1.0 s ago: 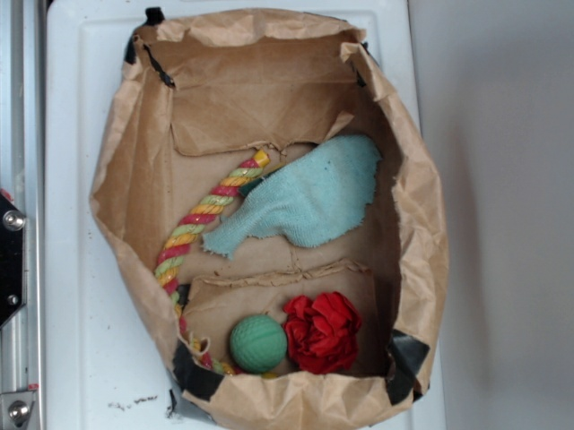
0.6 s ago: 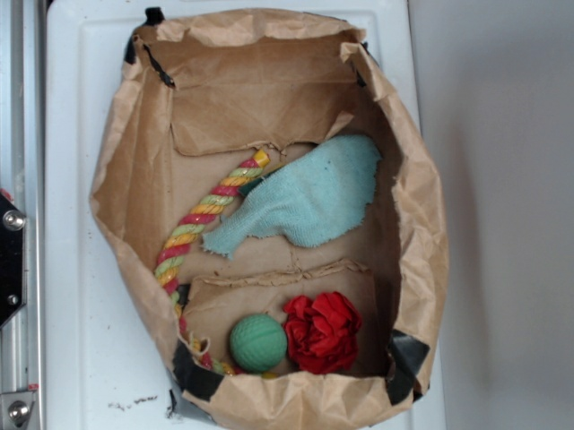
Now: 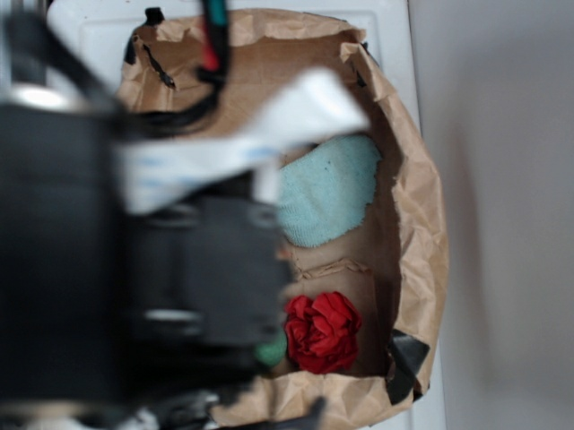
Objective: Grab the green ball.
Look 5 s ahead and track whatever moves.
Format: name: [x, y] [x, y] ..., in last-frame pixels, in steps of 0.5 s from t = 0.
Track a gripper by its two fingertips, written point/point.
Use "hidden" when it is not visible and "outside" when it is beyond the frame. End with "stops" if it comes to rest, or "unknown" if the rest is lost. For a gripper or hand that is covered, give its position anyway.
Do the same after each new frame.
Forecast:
robot's right gripper: [198, 234]/[218, 362] [269, 185]/[286, 285] [264, 203]/[276, 297] [264, 206]/[278, 300] [231, 230]/[281, 305] [237, 282]/[281, 354] [220, 302]/[262, 380] [224, 319]/[267, 399] [245, 337]/[291, 414] [254, 341]/[299, 415] [265, 337]/[307, 408]

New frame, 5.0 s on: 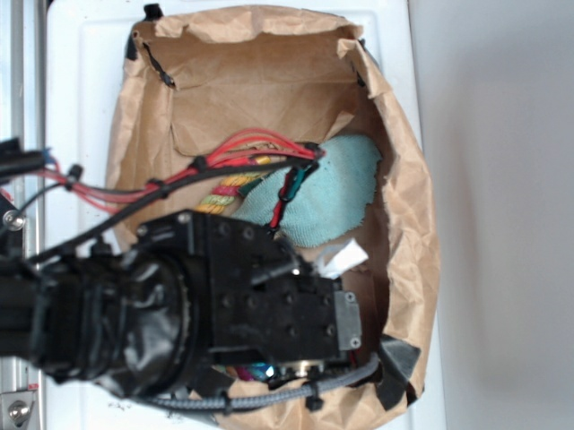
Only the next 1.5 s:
robot's right gripper: [265, 337]/[307, 408] [277, 342]/[301, 391] [296, 240]/[301, 291] [322, 170]/[328, 229]

